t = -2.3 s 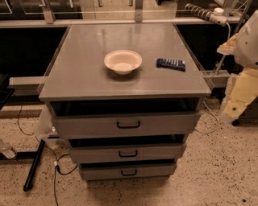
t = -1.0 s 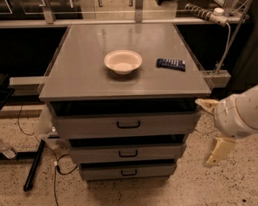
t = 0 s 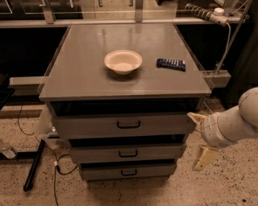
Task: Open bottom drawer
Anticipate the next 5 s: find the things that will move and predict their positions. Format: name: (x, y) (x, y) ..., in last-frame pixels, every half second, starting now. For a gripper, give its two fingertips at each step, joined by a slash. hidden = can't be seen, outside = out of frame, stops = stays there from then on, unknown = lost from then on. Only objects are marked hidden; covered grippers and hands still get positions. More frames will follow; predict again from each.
robot gripper with yellow fingers: (188, 114)/(196, 169) (191, 125)/(195, 175) (190, 133)/(193, 180) (184, 141)/(190, 186) (181, 142)/(188, 188) (176, 151)/(182, 194) (171, 156)/(175, 197) (167, 161)/(168, 200) (163, 165)/(161, 202) (163, 163)/(160, 199) (159, 161)/(157, 196)

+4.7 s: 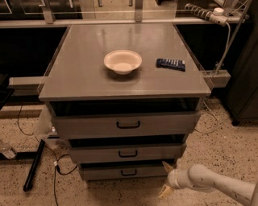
robot gripper with yellow fingers: (162, 162)/(159, 198) (158, 160)/(155, 195) (155, 160)/(154, 192) (155, 160)/(154, 189) (157, 159)/(156, 188) (159, 159)/(157, 187) (159, 159)/(156, 187) (158, 161)/(155, 180) (155, 163)/(154, 175) (155, 166)/(155, 177) (156, 166)/(155, 177)

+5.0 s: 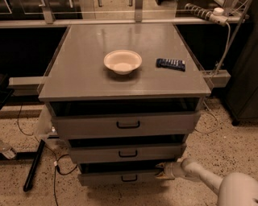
gray drawer with black handle: (128, 173) (128, 173) (128, 173) (128, 174) (128, 177) (128, 181) stops
robot gripper with yellow fingers: (156, 166)/(155, 177) (156, 165)/(155, 176) (161, 164)/(161, 185) (167, 166)/(167, 194) (171, 174)/(168, 190) (170, 182)/(169, 193) (169, 184)/(169, 194) (168, 183)/(168, 192) (162, 177)/(163, 201) (158, 175)/(163, 204) (159, 182)/(161, 204)

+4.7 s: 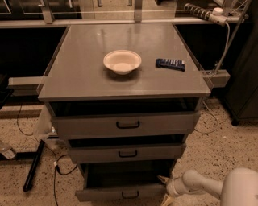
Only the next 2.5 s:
gray drawer with black handle: (129, 181) (129, 184) (129, 186) stops
robot gripper with yellow fingers: (158, 176)/(161, 204) (159, 185)/(161, 203) (162, 191)/(163, 204) (164, 194)/(165, 204) stops

